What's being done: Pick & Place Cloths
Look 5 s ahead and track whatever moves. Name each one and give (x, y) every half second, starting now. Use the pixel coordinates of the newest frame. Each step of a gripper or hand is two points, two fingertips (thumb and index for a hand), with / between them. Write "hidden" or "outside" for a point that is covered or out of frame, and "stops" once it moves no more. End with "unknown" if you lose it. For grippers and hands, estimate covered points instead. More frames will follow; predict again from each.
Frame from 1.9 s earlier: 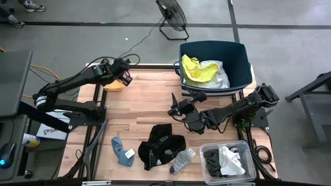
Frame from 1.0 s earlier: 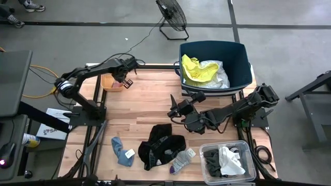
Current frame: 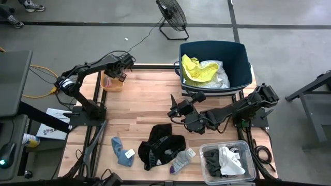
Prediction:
gray and pink sock: (109, 81) (110, 81) (113, 83) (118, 84) (116, 84) (116, 84) (117, 83) stops
robot's left gripper: (109, 73)/(109, 73) (110, 74)/(110, 74) (116, 82)/(116, 82) (126, 85)/(126, 85) (118, 84)/(118, 84) (117, 83)/(120, 84) (116, 80)/(122, 83) (119, 77)/(125, 81) (127, 85)/(130, 91) (127, 106)/(128, 112) (121, 125)/(120, 133)
robot's right gripper: (172, 94)/(183, 87) (172, 95)/(183, 87) (171, 95)/(183, 88) (171, 95)/(183, 88) (171, 96)/(182, 88) (171, 96)/(182, 88) (170, 96)/(181, 89) (169, 98)/(179, 90) (168, 101)/(178, 92) stops

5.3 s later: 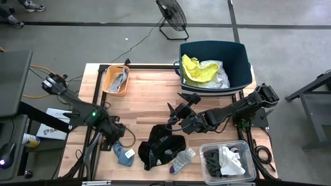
blue sock: (122, 153) (122, 153) (122, 153) (122, 153) (122, 153) (122, 153) (124, 153) (131, 144) (137, 126) (140, 103) (130, 90)
robot's left gripper: (118, 134)/(116, 142) (122, 144)/(120, 152) (120, 146)/(115, 156) (121, 147)/(115, 157) (121, 148)/(117, 155) (118, 151)/(118, 152) (119, 153)/(119, 153) (126, 142)/(126, 142) (132, 120)/(132, 120) (135, 98)/(135, 98) (129, 80)/(129, 80)

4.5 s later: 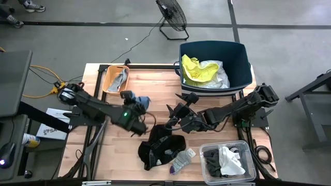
blue sock: (140, 103) (130, 90) (120, 76) (119, 78) (118, 80) stops
robot's left gripper: (135, 98)/(135, 98) (129, 80)/(129, 80) (119, 75)/(119, 75) (112, 75)/(112, 75) (114, 73)/(114, 73) (115, 78)/(115, 78) (116, 77)/(116, 77) (112, 75)/(118, 77) (125, 74)/(130, 76) (130, 78)/(130, 78) (130, 79)/(130, 79)

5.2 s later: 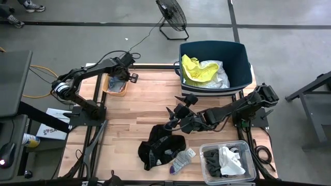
robot's left gripper: (126, 78)/(126, 78) (122, 80)/(122, 80) (121, 78)/(121, 78) (128, 84)/(132, 86) (136, 106)/(137, 111) (142, 121)/(140, 127) (146, 134)/(141, 144) (153, 139)/(147, 148) (157, 140)/(149, 149) (158, 137)/(150, 145) (155, 142)/(155, 142)
robot's right gripper: (167, 107)/(175, 97) (167, 107)/(175, 97) (167, 107)/(175, 97) (167, 107)/(175, 97) (167, 109)/(174, 99) (167, 113)/(174, 102) (169, 114)/(176, 104) stops

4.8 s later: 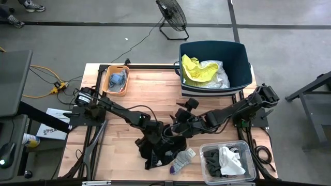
black cloth: (161, 147) (161, 143) (160, 128) (159, 115) (158, 109) (158, 107) (158, 106) (162, 105) (176, 105) (204, 123) (218, 141)
robot's left gripper: (157, 140)/(152, 144) (153, 138)/(153, 138) (151, 121)/(151, 121) (154, 109)/(154, 109) (160, 102)/(160, 102) (161, 105)/(161, 105) (161, 105)/(161, 106) (159, 96)/(160, 108) (149, 92)/(151, 106) stops
robot's right gripper: (170, 114)/(177, 104) (170, 115)/(176, 104) (169, 115)/(176, 105) (162, 118)/(168, 106) (157, 115)/(162, 104) (155, 113)/(159, 103) (158, 108)/(158, 108) (163, 105)/(163, 105) (179, 106)/(179, 105) (204, 125)/(203, 125) (216, 141)/(216, 141)

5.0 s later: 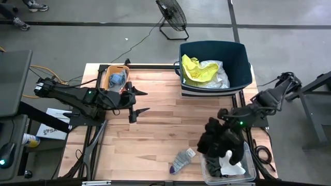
black cloth: (218, 141) (225, 156) (228, 163) (227, 163) stops
straw-colored broom: hidden hidden (326, 50) (313, 45) (299, 65) (306, 93) (319, 105) (315, 113) (308, 121) hidden hidden
blue-gloved hand: outside outside outside outside (298, 29)/(296, 33) (293, 74)/(291, 76) (301, 91)/(299, 94) (296, 90)/(294, 93) (288, 87)/(285, 90) (279, 85)/(276, 87) (271, 83)/(267, 84)
robot's left gripper: (148, 94)/(150, 107) (146, 95)/(148, 108) (145, 95)/(147, 108) (145, 95)/(147, 108) (145, 95)/(147, 108) (145, 95)/(147, 108) (145, 95)/(147, 108) (148, 100)/(149, 113) (160, 120)/(157, 132) (171, 131)/(166, 141) (178, 137)/(173, 146)
robot's right gripper: (216, 141)/(216, 141) (222, 157)/(223, 157) (223, 163)/(224, 163) (224, 158)/(224, 158) (219, 157)/(220, 157) (217, 159)/(220, 158) (219, 160)/(227, 156) (219, 142)/(226, 138) (212, 129)/(218, 124) (208, 124)/(214, 118) (206, 122)/(212, 116)

